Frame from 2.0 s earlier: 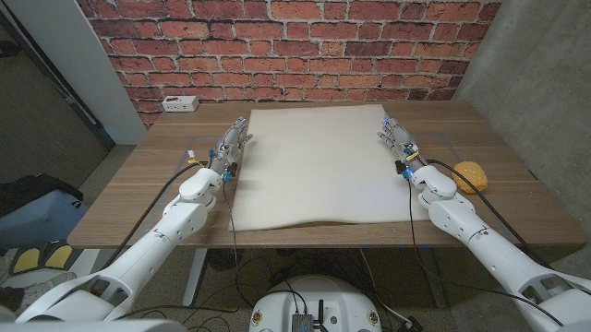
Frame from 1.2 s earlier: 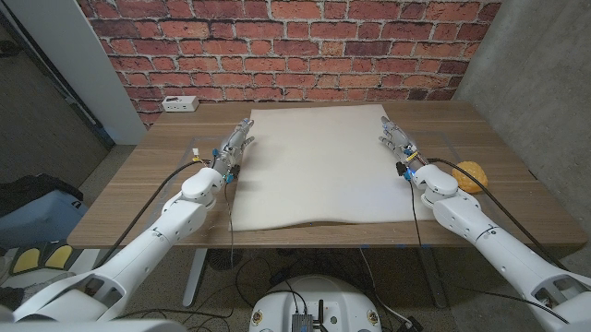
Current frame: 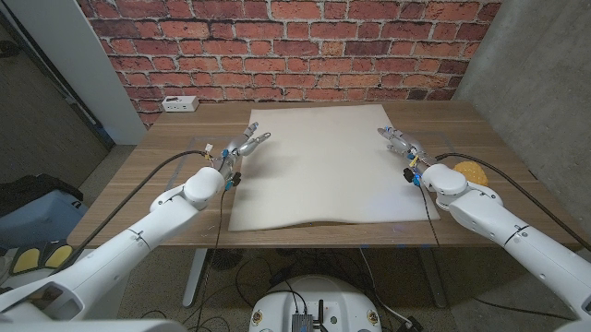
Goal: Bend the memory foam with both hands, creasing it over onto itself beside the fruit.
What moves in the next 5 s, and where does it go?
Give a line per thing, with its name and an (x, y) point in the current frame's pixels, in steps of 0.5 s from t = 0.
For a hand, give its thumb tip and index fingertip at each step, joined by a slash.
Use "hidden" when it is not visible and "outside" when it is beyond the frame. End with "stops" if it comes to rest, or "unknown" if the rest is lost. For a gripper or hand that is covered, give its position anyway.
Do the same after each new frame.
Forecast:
left robot hand: (270, 135)/(257, 124) (273, 142)/(260, 128) (278, 149)/(265, 132) (283, 155)/(269, 135) (287, 161)/(274, 138) (291, 170)/(278, 143) (294, 180)/(281, 151) (294, 190)/(283, 159) (294, 200)/(283, 166) (295, 207)/(283, 171) (295, 213)/(284, 174)
right robot hand: (387, 147)/(379, 129) (379, 136)/(388, 132) (380, 143)/(392, 137) (383, 151)/(395, 143) (386, 159)/(399, 148) (387, 168)/(399, 155) (390, 177)/(401, 163) (391, 187)/(402, 171) (393, 198)/(405, 180) (395, 208)/(408, 186) (398, 217)/(410, 189)

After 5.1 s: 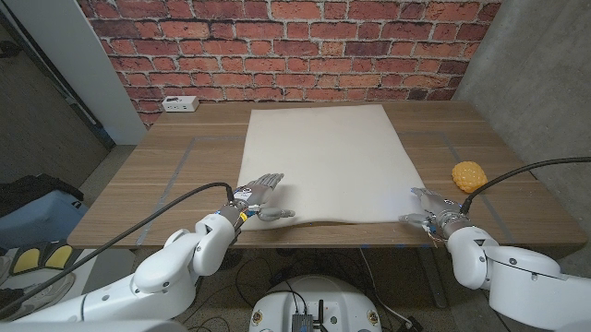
white memory foam sheet: (324, 167) (324, 167) (324, 167) (324, 166) (323, 166) (324, 166) (324, 165) (324, 160) (325, 157) (327, 159) (329, 154)
left robot hand: (295, 214)/(284, 174) (294, 216)/(282, 176) (292, 216)/(281, 175) (292, 215)/(280, 175) (292, 213)/(279, 173) (294, 214)/(281, 174) (294, 219)/(281, 175) (286, 221)/(280, 176) (270, 211)/(275, 178) (261, 198)/(263, 180) (261, 187)/(259, 172)
right robot hand: (399, 219)/(411, 190) (407, 223)/(410, 192) (408, 225)/(407, 195) (407, 220)/(403, 195) (405, 210)/(402, 195) (404, 207)/(403, 194) (403, 203)/(404, 191) (406, 192)/(409, 181) (411, 187)/(414, 177) (418, 187)/(421, 175) (425, 191)/(428, 178)

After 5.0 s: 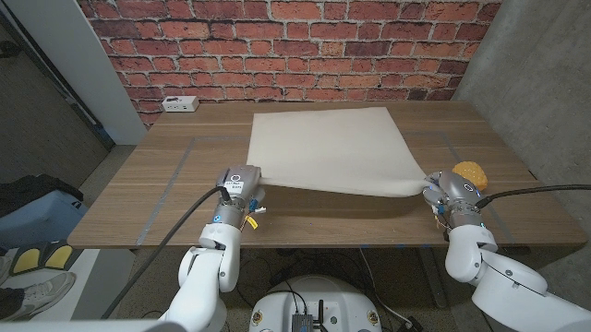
white memory foam sheet: (329, 154) (328, 152) (328, 151) (330, 155) (334, 165) (339, 174) (336, 161) (332, 157) (327, 150) (323, 146) (319, 143)
left robot hand: (261, 187)/(259, 172) (261, 186)/(260, 172) (262, 187)/(260, 173) (265, 193)/(261, 179) (268, 201)/(265, 185) (272, 209)/(270, 192) (256, 184)/(254, 165) (244, 171)/(239, 150) (246, 157)/(241, 137) (248, 147)/(240, 128) (248, 139)/(237, 121)
right robot hand: (425, 191)/(428, 178) (425, 202)/(426, 176) (423, 204)/(424, 174) (426, 201)/(425, 179) (433, 204)/(434, 182) (440, 207)/(442, 184) (449, 202)/(452, 181) (442, 189)/(446, 168) (431, 168)/(434, 146) (421, 151)/(423, 129) (413, 137)/(415, 116)

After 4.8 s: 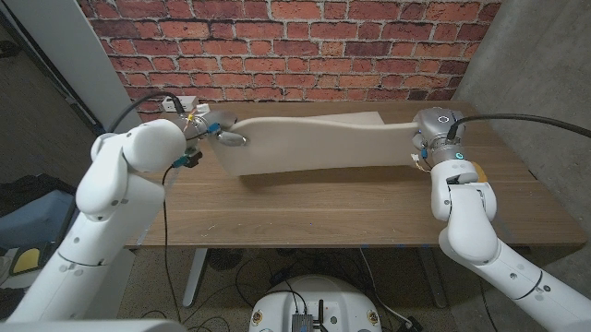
white memory foam sheet: (319, 144) (319, 141) (319, 137) (318, 134) (317, 131) (316, 128) (315, 127) (314, 126) (314, 124) (315, 122) (317, 119)
left robot hand: (248, 141)/(237, 123) (249, 136)/(236, 120) (251, 132)/(235, 117) (251, 128)/(234, 114) (248, 125)/(232, 111) (244, 122)/(230, 109) (245, 119)/(231, 107) (247, 116)/(233, 104) (248, 114)/(234, 102) stops
right robot hand: (415, 141)/(416, 120) (410, 132)/(412, 110) (405, 123)/(407, 100) (400, 114)/(402, 91) (396, 110)/(400, 87) (392, 106)/(397, 82) (389, 104)/(393, 80) (385, 101)/(389, 77) (380, 97)/(388, 70) (376, 92)/(389, 60) (370, 86)/(390, 49)

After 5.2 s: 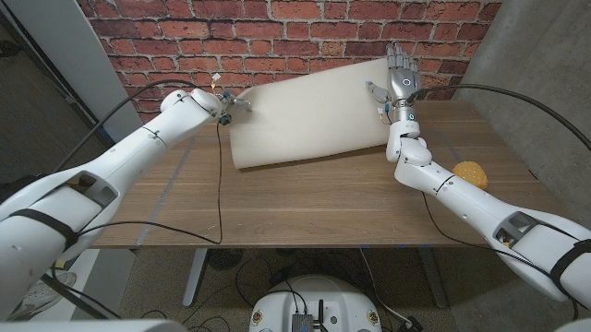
left robot hand: (250, 109)/(237, 99) (248, 108)/(237, 97) (251, 105)/(239, 95) (253, 104)/(241, 94) (252, 106)/(240, 95) (250, 107)/(238, 96) (249, 107)/(237, 96) (248, 101)/(234, 89) (250, 89)/(229, 74) (258, 84)/(235, 63) (274, 95)/(256, 68)
right robot hand: (367, 83)/(390, 44) (369, 75)/(397, 34) (359, 80)/(374, 53) (347, 94)/(351, 77) (335, 106)/(338, 87) (326, 115)/(327, 95) (321, 123)/(322, 104) (319, 127)/(319, 108) (320, 132)/(320, 114) (321, 135)/(321, 119) (321, 136)/(321, 120)

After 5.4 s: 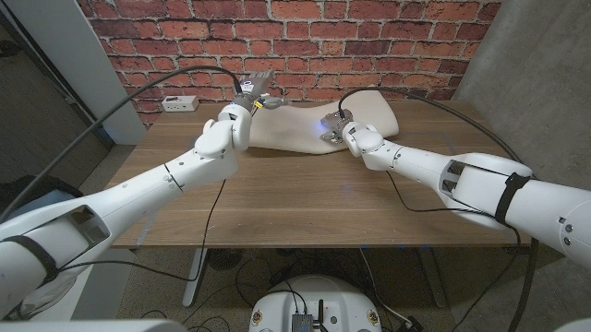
white memory foam sheet: (318, 123) (318, 122) (318, 122) (318, 122) (318, 122) (320, 124) (320, 126) (319, 126) (316, 127) (311, 127) (307, 128)
left robot hand: (287, 103)/(273, 71) (291, 128)/(279, 98) (287, 142)/(280, 111) (283, 146)/(278, 114) (281, 147)/(276, 117) (280, 148)/(275, 120) (278, 147)/(275, 123) (276, 143)/(277, 124) (272, 134)/(274, 115) (267, 122)/(268, 100) (263, 111)/(262, 84)
right robot hand: (320, 137)/(321, 121) (320, 137)/(321, 121) (321, 137)/(322, 121) (321, 138)/(322, 121) (321, 138)/(322, 122) (321, 138)/(322, 122) (320, 138)/(321, 123) (320, 139)/(323, 125) (317, 142)/(319, 129) (311, 146)/(311, 134) (305, 150)/(304, 138)

